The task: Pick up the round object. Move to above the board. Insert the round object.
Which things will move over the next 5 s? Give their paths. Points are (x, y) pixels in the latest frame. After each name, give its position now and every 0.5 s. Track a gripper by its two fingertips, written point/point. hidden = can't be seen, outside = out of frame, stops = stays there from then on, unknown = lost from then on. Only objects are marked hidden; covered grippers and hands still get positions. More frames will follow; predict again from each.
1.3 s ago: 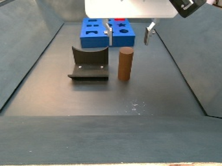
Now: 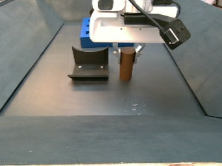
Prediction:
brown cylinder: (127, 64) (132, 61) (138, 57) (146, 52) (166, 32) (182, 15) (191, 3) hidden hidden hidden hidden
white robot gripper: (119, 64)/(135, 63) (125, 60)/(141, 60) (130, 57)/(146, 56) (138, 51)/(154, 50) (158, 32)/(175, 29) (175, 9)/(193, 7) outside outside outside outside outside

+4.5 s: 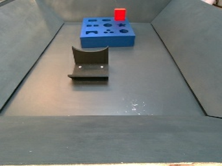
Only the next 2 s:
brown cylinder: hidden hidden (112, 2) (110, 7) (109, 12)

